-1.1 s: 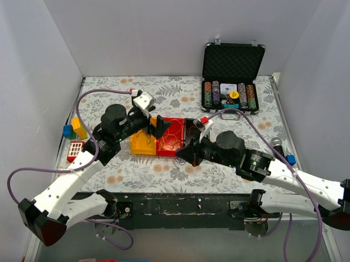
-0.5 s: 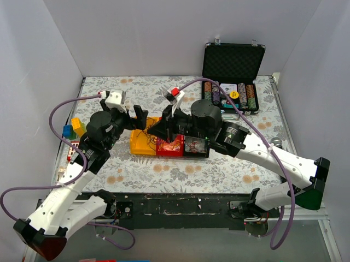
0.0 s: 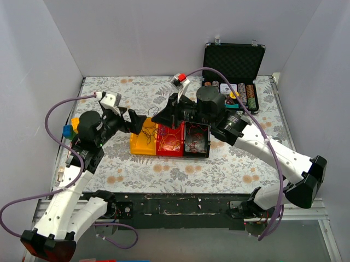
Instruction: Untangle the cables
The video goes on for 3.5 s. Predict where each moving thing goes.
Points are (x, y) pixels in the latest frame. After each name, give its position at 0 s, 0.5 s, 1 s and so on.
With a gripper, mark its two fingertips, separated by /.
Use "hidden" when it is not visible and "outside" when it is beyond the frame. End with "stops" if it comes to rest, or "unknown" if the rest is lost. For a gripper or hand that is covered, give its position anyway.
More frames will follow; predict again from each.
thin dark cable: (152, 122) (148, 122) (150, 116) (152, 114) (150, 119) (146, 126) (142, 131) (141, 135)
robot's left gripper: (128, 109)/(147, 116) (139, 123)/(154, 137) (147, 124)/(151, 128) (143, 115)/(145, 116) (133, 107)/(143, 113) (124, 96)/(144, 104) (125, 91)/(145, 97) (125, 89)/(145, 93)
robot's right gripper: (152, 119)/(152, 119) (147, 119)/(147, 119) (148, 111)/(148, 111) (154, 104)/(154, 104) (146, 116)/(146, 116) (135, 113)/(135, 113) (142, 129)/(148, 128) (153, 127)/(164, 124)

